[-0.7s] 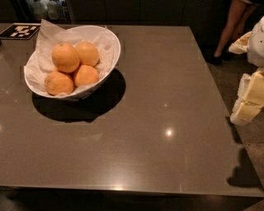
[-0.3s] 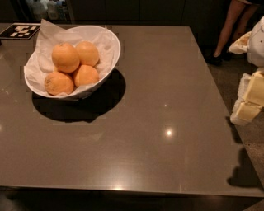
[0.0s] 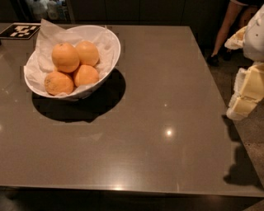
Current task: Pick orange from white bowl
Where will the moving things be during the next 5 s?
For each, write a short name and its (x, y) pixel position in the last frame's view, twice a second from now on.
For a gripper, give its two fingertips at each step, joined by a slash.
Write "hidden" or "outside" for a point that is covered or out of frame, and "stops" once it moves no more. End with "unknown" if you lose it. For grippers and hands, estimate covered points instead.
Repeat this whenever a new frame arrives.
robot gripper: (233, 117)/(226, 45) (216, 101)/(206, 37) (203, 92)/(193, 31) (187, 84)/(174, 22) (156, 71)/(132, 7) (146, 66)/(123, 2) (132, 57)/(113, 0) (110, 44)/(87, 0) (99, 43)/(74, 0) (92, 46)/(65, 2) (87, 49)/(59, 7)

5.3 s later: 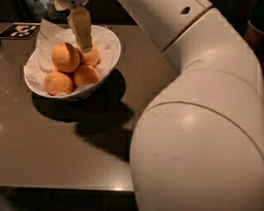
orange: (66, 58) (66, 58) (66, 58) (66, 58) (66, 58) (66, 58) (66, 58) (66, 58) (63, 55) (60, 52) (58, 55)
robot gripper: (86, 50)/(58, 9) (82, 54)/(56, 17) (78, 58)/(55, 25) (75, 62)/(55, 33) (76, 67)/(56, 40) (76, 69)/(57, 42) (76, 70)/(58, 45) (75, 70)/(59, 47) (73, 68)/(57, 44) (72, 65)/(53, 40) (72, 71)/(50, 41)

